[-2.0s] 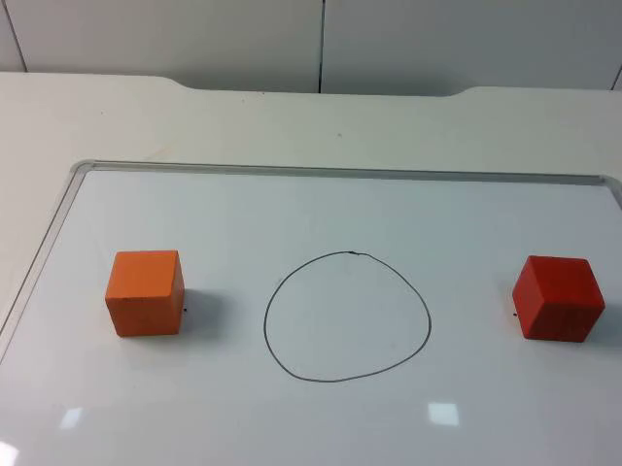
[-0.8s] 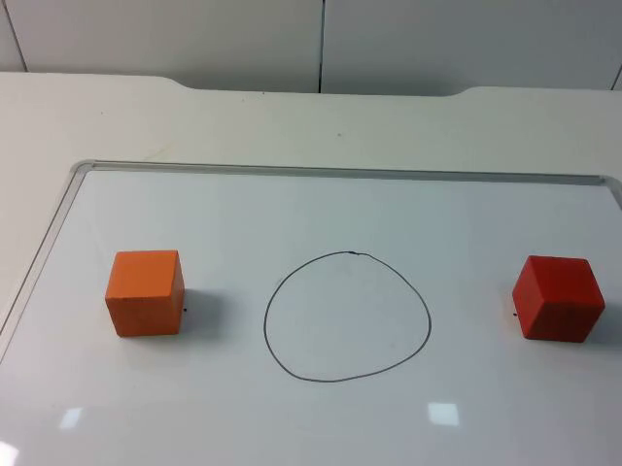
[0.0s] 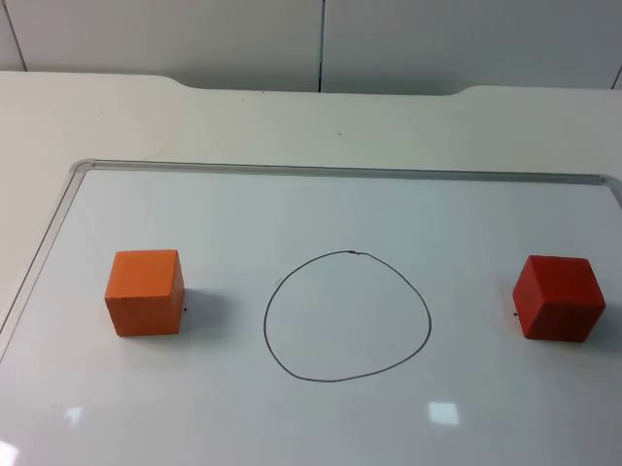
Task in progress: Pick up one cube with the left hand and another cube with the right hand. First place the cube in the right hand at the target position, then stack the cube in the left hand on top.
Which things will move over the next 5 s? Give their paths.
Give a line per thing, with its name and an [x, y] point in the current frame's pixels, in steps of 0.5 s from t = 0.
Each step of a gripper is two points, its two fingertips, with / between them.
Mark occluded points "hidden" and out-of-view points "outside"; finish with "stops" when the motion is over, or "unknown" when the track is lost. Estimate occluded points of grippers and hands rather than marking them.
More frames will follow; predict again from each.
orange cube: [145, 293] [145, 293] [145, 293] [145, 293] [145, 293] [145, 293] [145, 293] [143, 293] [130, 292] [102, 201] [66, 91]
red cube: [558, 298] [558, 298] [558, 298] [558, 298] [558, 298] [558, 298] [558, 298] [558, 298] [557, 298] [588, 214] [618, 130]
robot's left gripper: outside outside/[4, 56] outside/[84, 92] [70, 227]/[177, 228] [94, 228]/[197, 235] [95, 258]/[199, 255] [91, 283]/[192, 283] [97, 283]/[181, 285] [106, 280]/[161, 282] [89, 236]/[147, 238] [22, 48]/[90, 51]
robot's right gripper: outside outside [571, 216]/outside [568, 208]/outside [558, 252]/outside [528, 260]/outside [519, 293]/[615, 308] [515, 298]/[602, 311] [530, 294]/[581, 303] [555, 241]/[608, 248] outside

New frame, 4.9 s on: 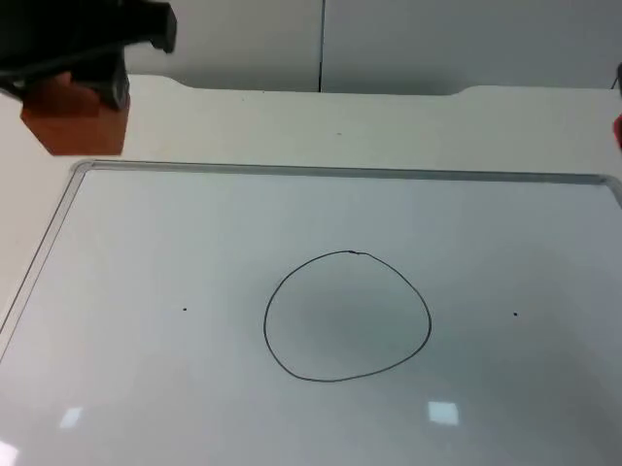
orange cube: [77, 111] [23, 12] [19, 8] [18, 5] [17, 3] [20, 5] [23, 6] stops
red cube: [618, 130] hidden hidden hidden [329, 199] [342, 238] [355, 277] [356, 288] stops
robot's left gripper: [48, 104]/[113, 107] outside outside outside outside outside outside outside stops
robot's right gripper: outside outside outside [343, 46]/[392, 25] [300, 207]/[339, 183] [310, 288]/[345, 262] [328, 297]/[363, 270] [328, 304]/[363, 278] [307, 305]/[372, 259] [251, 4]/outside outside

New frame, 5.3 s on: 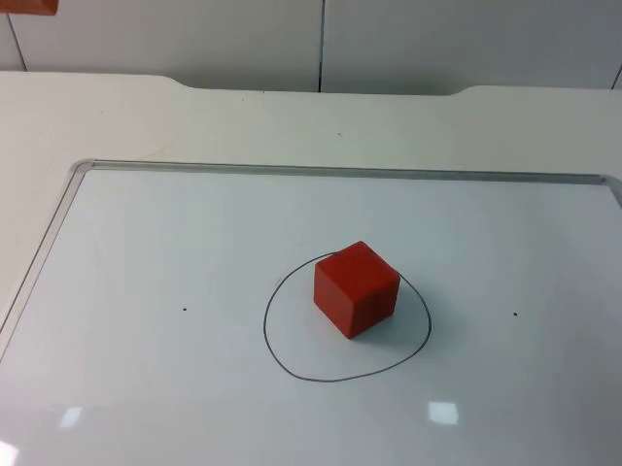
orange cube: [27, 7] [158, 10] [273, 118] [330, 194] [351, 209] [358, 224] [359, 238] [365, 249] [373, 253] stops
robot's left gripper: outside outside [293, 99]/[341, 126] [314, 178]/[356, 210] [345, 171]/[386, 202] [362, 217]/[402, 251] [353, 217]/[391, 252] [361, 221]/[400, 256] [349, 206]/[418, 272] outside/[452, 31] outside

